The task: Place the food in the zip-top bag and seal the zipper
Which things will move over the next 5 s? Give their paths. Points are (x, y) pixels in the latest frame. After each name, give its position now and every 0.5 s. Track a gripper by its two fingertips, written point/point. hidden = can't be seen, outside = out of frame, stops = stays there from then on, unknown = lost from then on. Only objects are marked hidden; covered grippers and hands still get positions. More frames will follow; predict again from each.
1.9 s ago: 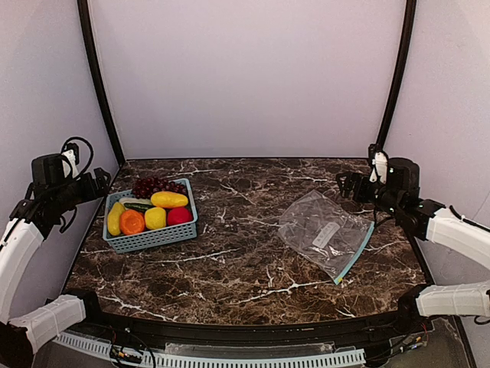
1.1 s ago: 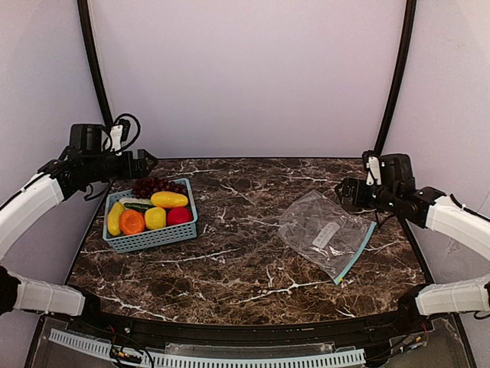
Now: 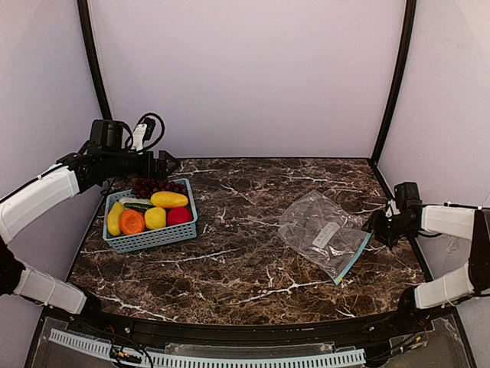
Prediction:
clear zip-top bag: (325, 235) (324, 235) (322, 235) (320, 219) (293, 217) (253, 228) (248, 233) (247, 234) (241, 232) (227, 214) (219, 205)
left gripper: (181, 164)/(179, 162) (181, 164)/(179, 162) (181, 164)/(179, 162) (184, 165)/(182, 161) (211, 169)/(205, 154) (223, 187)/(218, 168) (226, 192)/(226, 176) (231, 195)/(230, 186) (231, 191)/(230, 188) (214, 169)/(214, 167) (205, 158)/(205, 156)
right gripper: (367, 233)/(362, 227) (365, 235)/(361, 230) (362, 234)/(361, 231) (358, 203)/(358, 201) (297, 193)/(297, 190) (251, 202)/(251, 199) (242, 210)/(242, 207) (242, 211)/(242, 208) (246, 210)/(246, 207) (275, 207)/(274, 203) (290, 213)/(288, 209)

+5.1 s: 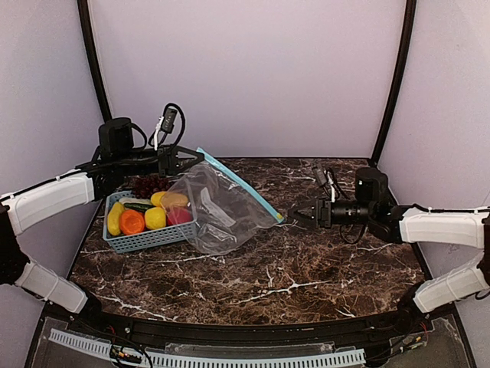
clear zip-top bag: (219, 205) (218, 205) (218, 204) (217, 204) (247, 182) (281, 158) (266, 192) (250, 227) (226, 233) (216, 235) (216, 235)
left gripper: (204, 158)/(204, 156) (204, 158)/(204, 156) (204, 158)/(204, 156) (204, 158)/(204, 156) (198, 153)/(191, 143) (192, 148)/(177, 130) (215, 181)/(208, 163) (240, 216)/(240, 198) (248, 225)/(249, 217) (250, 222)/(251, 218) (253, 216)/(253, 213)
right gripper: (290, 217)/(288, 212) (285, 224)/(283, 219) (281, 224)/(280, 220) (277, 222)/(277, 219) (289, 199)/(289, 196) (303, 173)/(303, 170) (279, 197)/(279, 194) (253, 224)/(253, 220) (249, 228)/(249, 225) (250, 224)/(250, 221) (253, 219)/(253, 216)

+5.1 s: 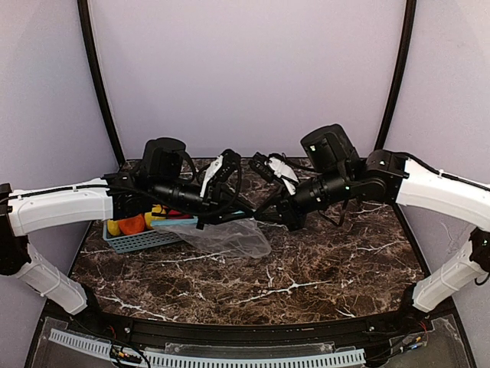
clear zip-top bag: (217, 235) (217, 235) (208, 235) (210, 237) (213, 242) (212, 242) (214, 243) (212, 243) (211, 244) (211, 242) (214, 241)
left gripper: (253, 215)/(253, 212) (254, 214)/(254, 211) (247, 219)/(247, 216) (248, 220)/(248, 217) (249, 217)/(249, 214) (243, 215)/(243, 202) (241, 214)/(241, 201) (246, 225)/(246, 217) (248, 223)/(248, 218) stops
right gripper: (254, 218)/(254, 215) (258, 215)/(258, 212) (289, 204)/(289, 201) (269, 225)/(275, 212) (246, 228)/(253, 215) (247, 227)/(247, 223) (250, 228)/(250, 225) (248, 229)/(248, 226) (248, 231)/(248, 228) (249, 232)/(249, 228) (252, 229)/(252, 226)

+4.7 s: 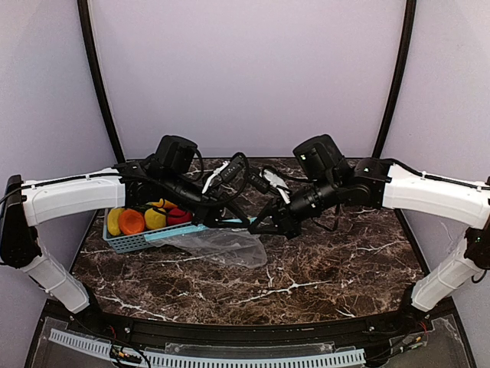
clear zip-top bag: (211, 242) (217, 239) (226, 236) (236, 233) (246, 230) (263, 228) (278, 224) (287, 221) (276, 214) (265, 206) (259, 203)
left gripper: (250, 225)/(250, 222) (253, 222)/(253, 219) (253, 220)/(253, 216) (253, 219)/(253, 215) (253, 217)/(253, 214) (252, 215)/(252, 212) (251, 214)/(251, 211) (248, 213)/(248, 210) (239, 206)/(239, 203) (231, 200)/(231, 197) (225, 197)/(225, 194)
right gripper: (249, 232)/(249, 228) (255, 226)/(255, 223) (265, 222)/(265, 218) (275, 216)/(275, 213) (288, 208)/(288, 205) (304, 197)/(304, 194) (317, 189)/(317, 186) (324, 184)/(324, 181) (304, 174)/(304, 171) (284, 165)/(284, 162) (282, 162)/(281, 157)

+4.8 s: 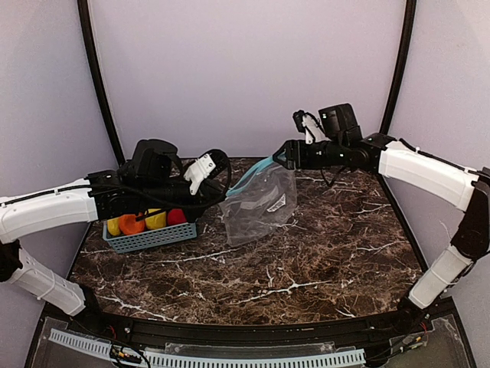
clear zip-top bag: (260, 202) (259, 205) (260, 208) (264, 213) (263, 213) (263, 213) (263, 213) (260, 199) (255, 188) (251, 198) (255, 196)
left gripper: (226, 197)/(226, 194) (224, 196)/(224, 193) (225, 199)/(225, 196) (230, 207)/(230, 204) (229, 206)/(229, 203) (231, 208)/(231, 205) (232, 211)/(232, 208) (237, 201)/(233, 197) (244, 190)/(238, 185) (248, 193)/(246, 190) (239, 198)/(239, 196)
right gripper: (273, 159)/(273, 156) (292, 166)/(290, 158) (291, 177)/(289, 168) (262, 189)/(260, 183) (255, 183)/(254, 177) (252, 184)/(251, 179) (253, 184)/(253, 180) (255, 180)/(255, 177) (253, 182)/(253, 179) (250, 195)/(250, 192) (249, 196)/(249, 193)

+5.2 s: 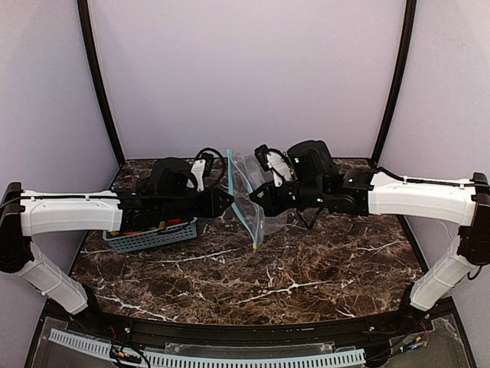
clear zip-top bag: (256, 197) (265, 198) (267, 200) (265, 202) (264, 201) (259, 196) (259, 201) (258, 203) (259, 202) (261, 201) (264, 209)
left gripper: (234, 200)/(234, 198) (243, 193)/(240, 190) (248, 191)/(245, 187) (249, 193)/(246, 189) (241, 200)/(239, 197) (230, 200)/(230, 197) (239, 199)/(238, 197) (242, 197)/(242, 195) (235, 202)/(234, 200) (226, 209)/(225, 206) (234, 208)/(234, 205)
right gripper: (250, 198)/(250, 195) (253, 197)/(253, 194) (252, 198)/(252, 195) (249, 201)/(249, 198) (260, 193)/(260, 190) (273, 182)/(273, 179) (260, 192)/(260, 189) (251, 197)/(251, 194) (262, 192)/(261, 188) (277, 185)/(276, 180) (266, 208)/(254, 193)

